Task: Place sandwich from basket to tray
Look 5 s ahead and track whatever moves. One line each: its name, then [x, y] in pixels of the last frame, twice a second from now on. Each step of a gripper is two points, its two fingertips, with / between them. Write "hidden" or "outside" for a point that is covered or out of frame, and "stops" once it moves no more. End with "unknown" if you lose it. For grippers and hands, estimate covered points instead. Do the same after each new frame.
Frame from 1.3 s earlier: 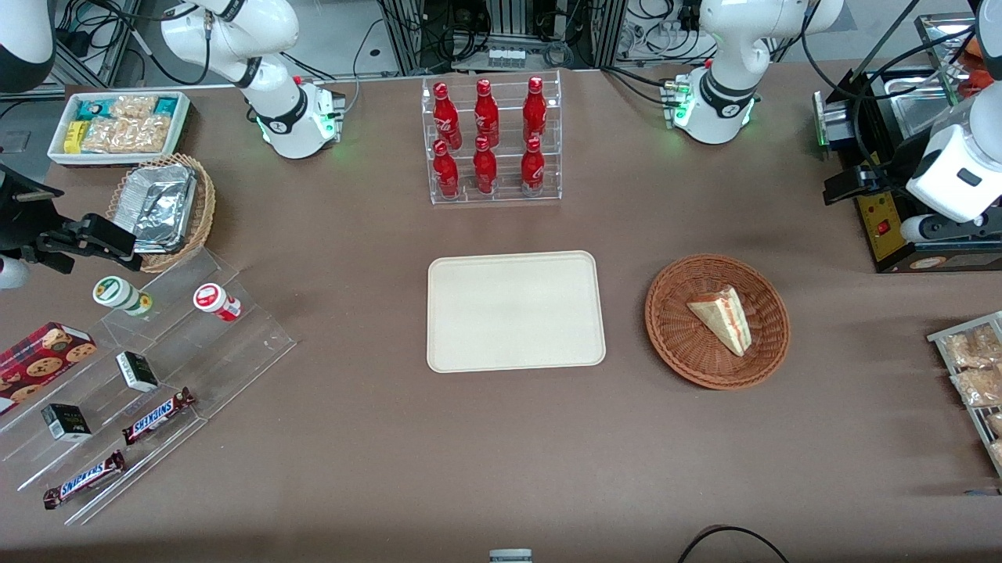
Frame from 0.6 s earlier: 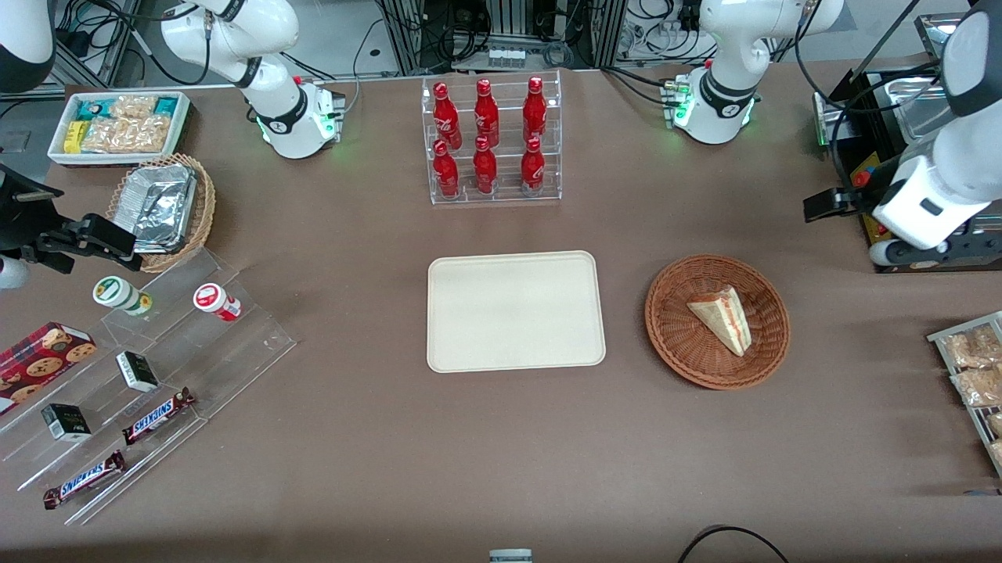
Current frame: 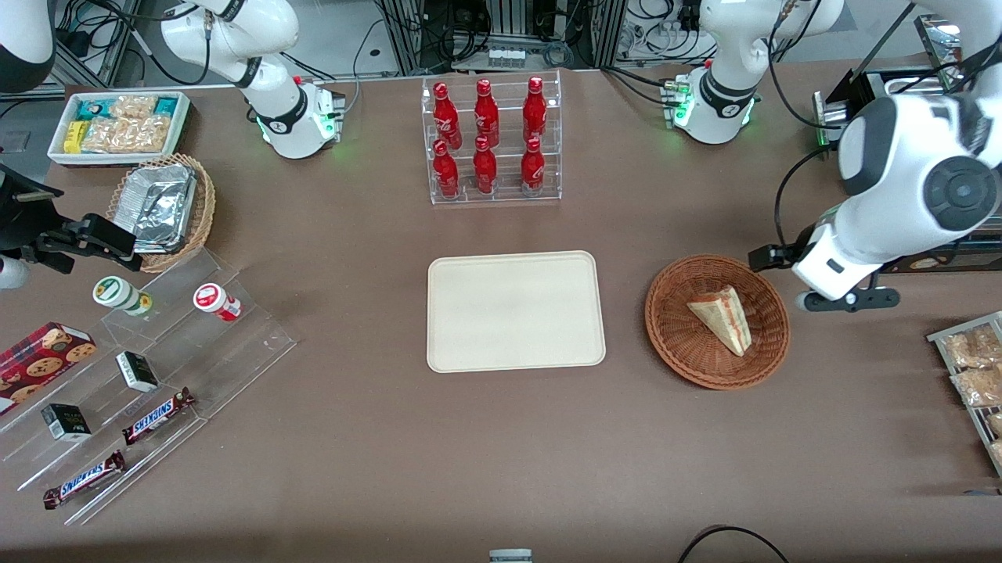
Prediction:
triangular sandwich: [722, 319] [722, 319] [722, 319] [722, 319] [722, 319] [722, 319] [721, 313] [685, 309] [614, 309] [541, 312] [528, 317]
gripper: [756, 267]/[808, 263] [732, 292]/[778, 285] [716, 301]/[752, 279] [713, 312]/[742, 284] [708, 318]/[736, 290] [713, 314]/[727, 299] [719, 305]/[727, 298] [689, 288]/[696, 285] [611, 299]/[618, 297] [533, 285]/[540, 284] [521, 296]/[527, 294]

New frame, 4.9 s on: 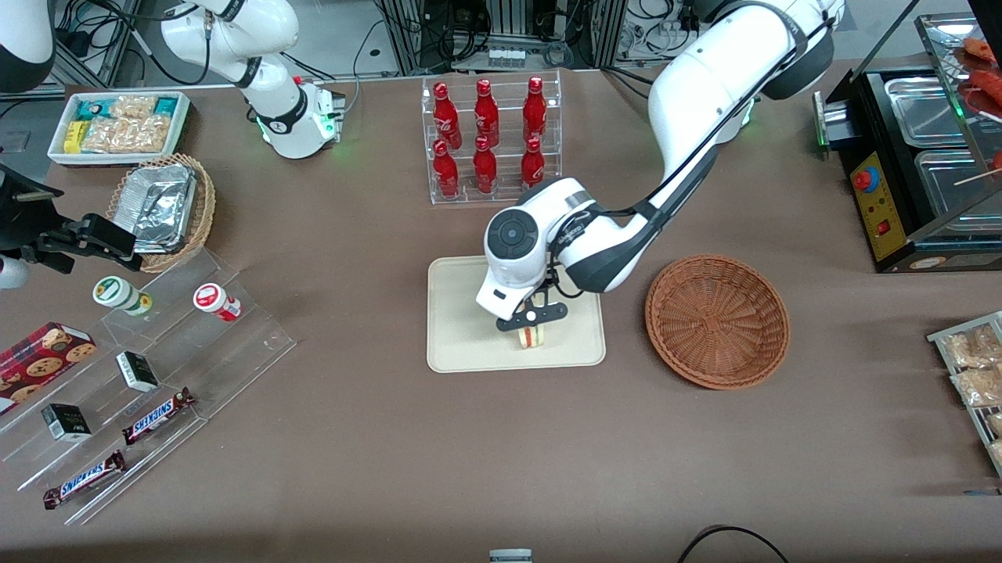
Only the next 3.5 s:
gripper: [523, 296]/[530, 294] [509, 293]/[515, 292] [500, 298]/[521, 293] [503, 291]/[547, 279] [570, 294]/[617, 276] [635, 293]/[686, 277] [679, 256]/[734, 246] [760, 202]/[820, 201]

